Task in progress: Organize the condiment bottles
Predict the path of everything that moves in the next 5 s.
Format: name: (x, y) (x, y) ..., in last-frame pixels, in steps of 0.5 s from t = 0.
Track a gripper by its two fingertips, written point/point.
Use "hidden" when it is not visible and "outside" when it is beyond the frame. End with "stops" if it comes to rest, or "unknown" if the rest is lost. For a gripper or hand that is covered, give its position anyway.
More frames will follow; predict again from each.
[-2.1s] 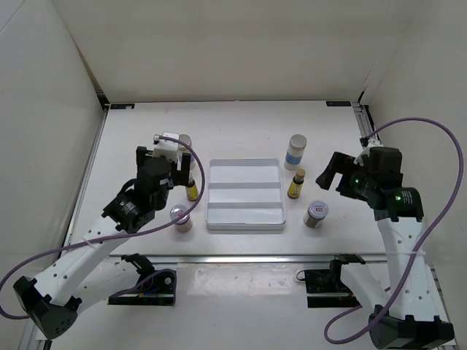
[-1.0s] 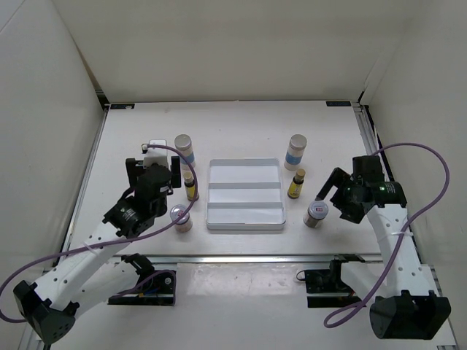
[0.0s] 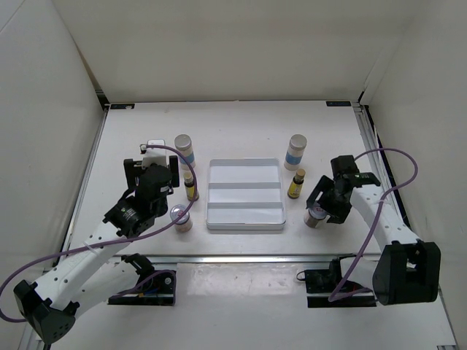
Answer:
short spice jar with red-marked lid: (316, 214) (315, 207) (290, 200) (271, 208) stops
short spice jar with red-marked lid: (181, 218) (181, 218) (181, 218) (181, 218) (181, 218) (181, 218) (181, 218) (186, 212) (209, 198) (216, 209) (217, 210)
robot's left gripper: (138, 168)/(167, 166) (138, 168)/(166, 166) (137, 168)/(166, 166) (136, 168)/(165, 166) (138, 175)/(166, 169) (152, 201)/(177, 192) (168, 214)/(192, 210) (171, 213)/(189, 209) (201, 194)/(219, 197) (209, 204)/(225, 209) (215, 188)/(237, 195)
robot's right gripper: (309, 207)/(328, 220) (311, 204)/(328, 213) (279, 197)/(298, 199) (263, 207)/(281, 205) (258, 207)/(282, 205) (261, 193)/(288, 190) (264, 198)/(292, 195) (266, 200)/(293, 196) (266, 200)/(293, 196) (270, 200)/(298, 197) (276, 198)/(305, 194)

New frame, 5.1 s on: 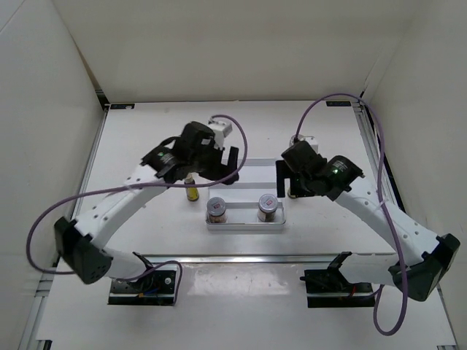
small yellow-label bottle: (296, 184) (296, 184) (295, 184) (294, 180) (284, 179) (274, 182) stops
robot's left gripper: (214, 169)/(237, 177) (145, 166)/(172, 165) (141, 175)/(167, 171) (142, 174)/(168, 171) (143, 175)/(169, 171) (147, 175)/(173, 173) (151, 177)/(176, 174) (172, 179)/(195, 181) (173, 182)/(196, 184) (176, 175)/(194, 176) (182, 172)/(191, 173)
robot's right gripper: (282, 191)/(311, 189) (289, 177)/(314, 175) (293, 173)/(304, 174) (295, 174)/(303, 174) (284, 165)/(292, 164) (273, 175)/(281, 174) (264, 175)/(289, 172) (271, 144)/(299, 142) (275, 160)/(303, 157) stops

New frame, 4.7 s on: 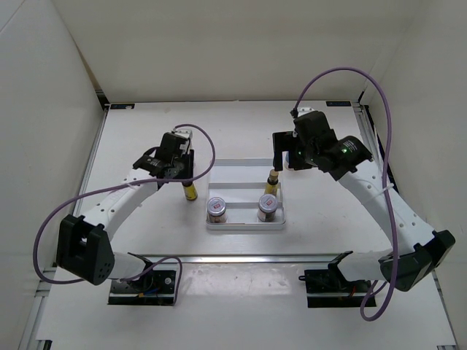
small yellow-label bottle: (188, 186) (198, 174) (210, 180) (215, 184) stops
tall white shaker with blue label: (296, 152) (296, 152) (296, 152) (296, 152) (296, 152) (296, 152) (295, 152) (294, 138) (275, 153) (269, 160) (269, 160)
robot's left gripper: (181, 175)/(191, 176) (188, 163)/(197, 164) (206, 164)/(214, 166) (211, 169)/(220, 172) (206, 150)/(229, 157) (155, 146)/(182, 148) (155, 160)/(181, 161) (156, 161)/(182, 161) (156, 160)/(182, 161) (156, 161)/(182, 162) (157, 139)/(183, 139)
robot's right gripper: (275, 163)/(302, 160) (274, 164)/(301, 161) (276, 166)/(304, 163) (279, 170)/(307, 166) (284, 169)/(313, 166) (289, 146)/(316, 145) (285, 148)/(307, 148) (289, 143)/(306, 143) (265, 150)/(281, 147) (264, 159)/(280, 156) (264, 144)/(290, 140)

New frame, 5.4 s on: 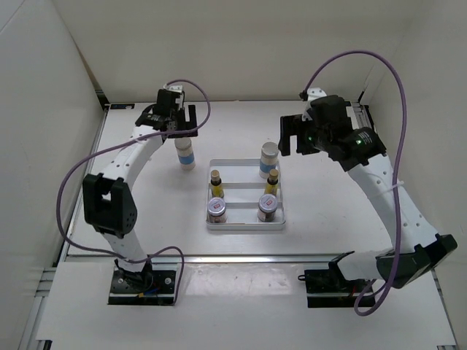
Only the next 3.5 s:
tall white shaker with blue label: (185, 152) (185, 152) (199, 131) (214, 161) (216, 164) stops
robot's left gripper: (170, 133)/(194, 132) (177, 146)/(192, 144) (186, 122)/(203, 122) (207, 152)/(223, 155) (207, 156)/(225, 160) (185, 110)/(211, 115) (131, 172)/(161, 175) (123, 180)/(153, 182)
robot's right gripper: (280, 145)/(308, 141) (284, 158)/(312, 154) (285, 162)/(313, 157) (285, 164)/(313, 160) (286, 166)/(314, 162) (291, 170)/(320, 166) (305, 165)/(336, 162) (310, 182)/(340, 178)

